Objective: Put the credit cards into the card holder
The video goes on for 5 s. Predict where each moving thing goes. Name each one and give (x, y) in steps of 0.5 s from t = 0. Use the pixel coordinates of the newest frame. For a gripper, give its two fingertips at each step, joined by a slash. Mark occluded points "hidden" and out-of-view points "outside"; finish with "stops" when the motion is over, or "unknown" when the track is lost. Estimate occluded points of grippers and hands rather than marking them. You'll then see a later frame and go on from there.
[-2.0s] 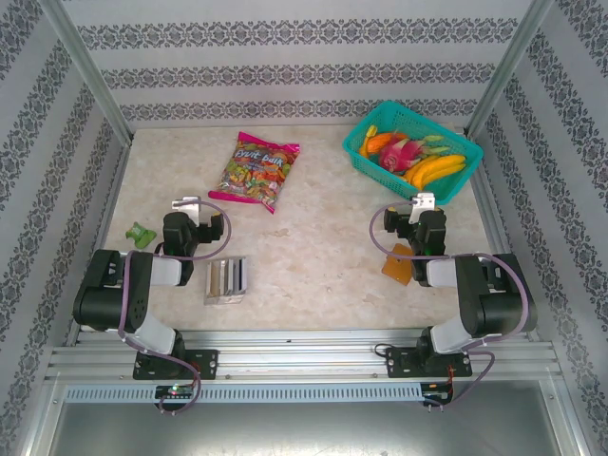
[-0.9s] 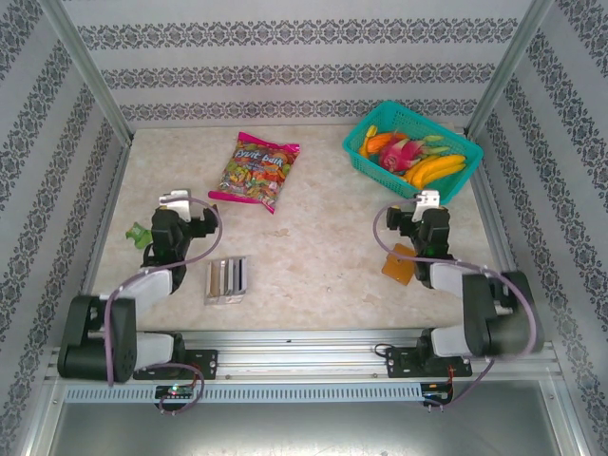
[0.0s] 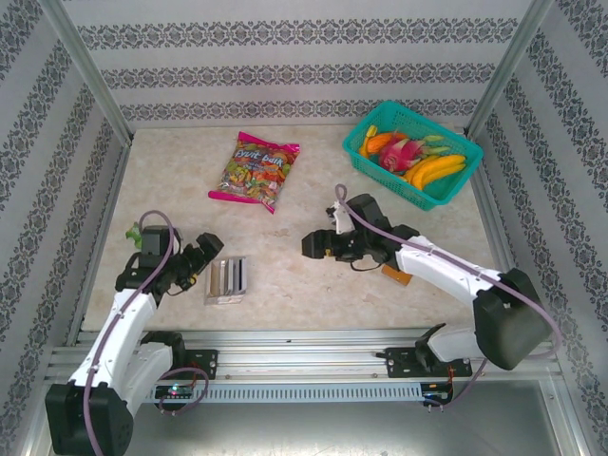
clear tray of credit cards: (226, 280) (252, 268) (279, 256) (317, 238) (326, 234) (327, 234) (330, 232) (336, 226) stops
orange leather card holder: (402, 264) (402, 264) (402, 264) (402, 264) (402, 264) (402, 264) (402, 264) (402, 264) (402, 264) (399, 268) (383, 285)
robot's left gripper: (200, 269)/(220, 246) (216, 286)/(235, 262) (254, 272)/(275, 252) (295, 239)/(314, 219) (302, 231)/(322, 212) (304, 236)/(322, 220) (306, 234)/(323, 220) (319, 243)/(336, 229) (294, 238)/(316, 226) (285, 238)/(309, 227) (277, 236)/(304, 226)
robot's right gripper: (302, 249)/(322, 252) (276, 263)/(295, 267) (290, 248)/(304, 254) (358, 217)/(373, 228) (365, 230)/(380, 242) (340, 224)/(358, 235) (334, 209)/(350, 223) (327, 188)/(341, 201) (401, 211)/(418, 223) (399, 235)/(414, 246) (370, 264)/(385, 275)

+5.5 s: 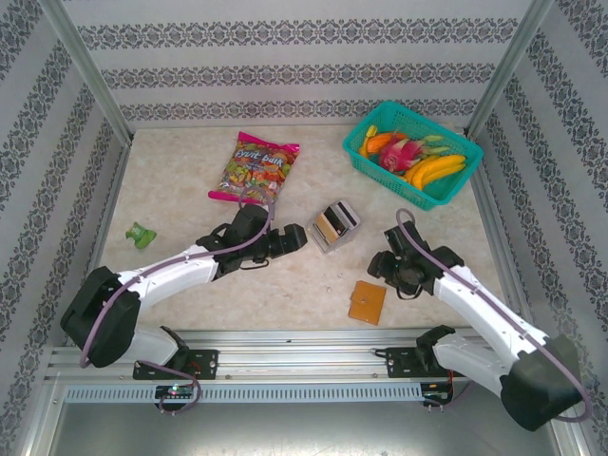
orange leather card holder: (368, 302) (363, 300) (316, 273) (311, 272) (303, 275) (301, 276) (299, 277) (303, 274) stops
robot's left gripper: (278, 248)/(304, 239) (270, 247)/(297, 238) (256, 246)/(285, 237) (266, 260)/(293, 250) (264, 271)/(289, 258) (258, 272)/(279, 258) (272, 278)/(286, 269) (286, 276)/(293, 271) (295, 265)/(296, 264) stops
robot's right gripper: (375, 270)/(395, 281) (357, 302)/(376, 313) (314, 269)/(333, 278) (332, 257)/(347, 263) (309, 285)/(320, 287) (313, 250)/(325, 253) (308, 281)/(315, 282) (311, 285)/(316, 286) (316, 278)/(326, 279) (306, 265)/(316, 267) (311, 267)/(316, 267)

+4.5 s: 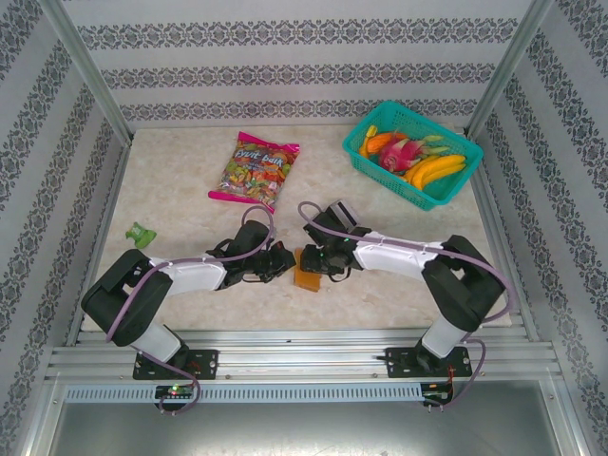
robot's left gripper: (296, 263)/(297, 263) (294, 266)/(294, 266) (293, 265)/(294, 265) (293, 266)/(294, 266) (294, 266)/(294, 265) (293, 266)/(294, 266) (289, 267)/(295, 264) (285, 262)/(301, 255) (289, 263)/(305, 256) (289, 257)/(291, 256) (281, 267)/(282, 266)
robot's right gripper: (306, 266)/(316, 267) (311, 267)/(316, 267) (332, 268)/(346, 270) (312, 264)/(330, 267) (306, 267)/(328, 269) (320, 268)/(331, 268) (327, 268)/(328, 268) (315, 257)/(316, 257) (311, 257)/(312, 258) (334, 262)/(335, 263) (343, 268)/(358, 272)

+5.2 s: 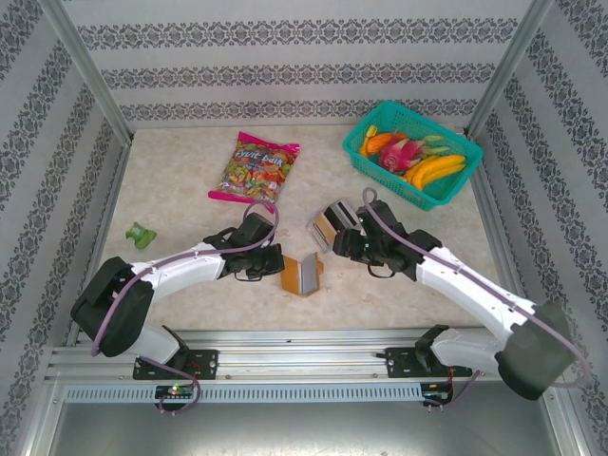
robot's left gripper: (281, 267)/(282, 266) (283, 266)/(284, 265) (284, 264)/(284, 264) (265, 267)/(274, 265) (202, 274)/(217, 260) (214, 252)/(234, 240) (284, 221)/(302, 212) (306, 227)/(320, 219) (307, 233)/(318, 226) stops
robot's right gripper: (338, 246)/(353, 250) (292, 256)/(299, 257) (298, 270)/(305, 270) (291, 278)/(312, 275) (289, 281)/(312, 274) (292, 266)/(318, 260) (345, 218)/(364, 220) (345, 212)/(356, 213) (341, 216)/(351, 213) (348, 206)/(363, 203) (346, 212)/(361, 208)

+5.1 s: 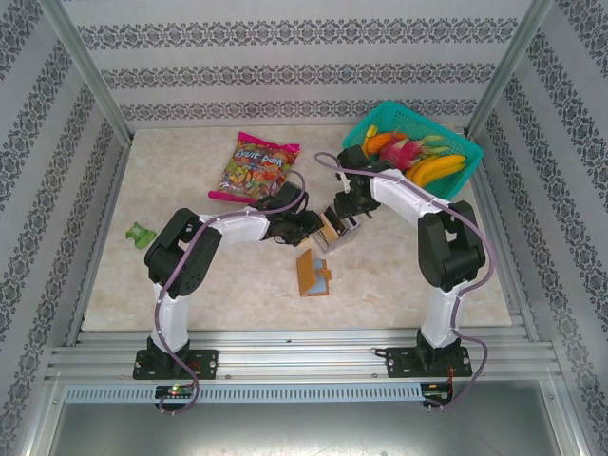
robot's right gripper: (345, 212)/(360, 208) (344, 212)/(360, 206) (347, 209)/(360, 204) (349, 207)/(357, 203) (350, 206)/(353, 204) (346, 207)/(347, 206) (338, 216)/(344, 214) (334, 214)/(341, 213) (334, 213)/(339, 213) (347, 209)/(354, 208) (348, 207)/(361, 206)

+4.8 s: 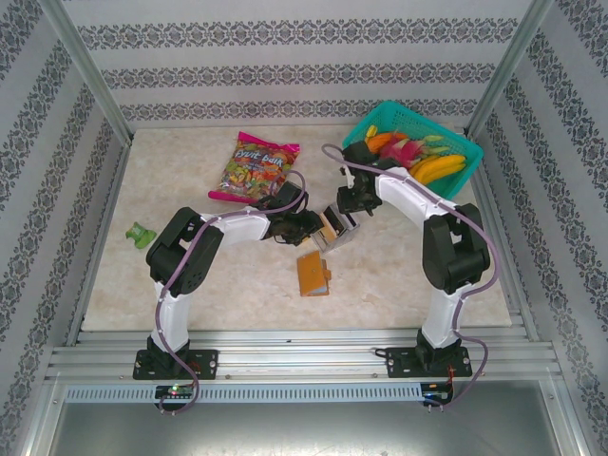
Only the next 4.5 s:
robot's right gripper: (346, 208)/(359, 206) (341, 206)/(352, 207) (338, 206)/(350, 207) (339, 212)/(352, 212) (337, 210)/(349, 211) (332, 215)/(345, 215) stops

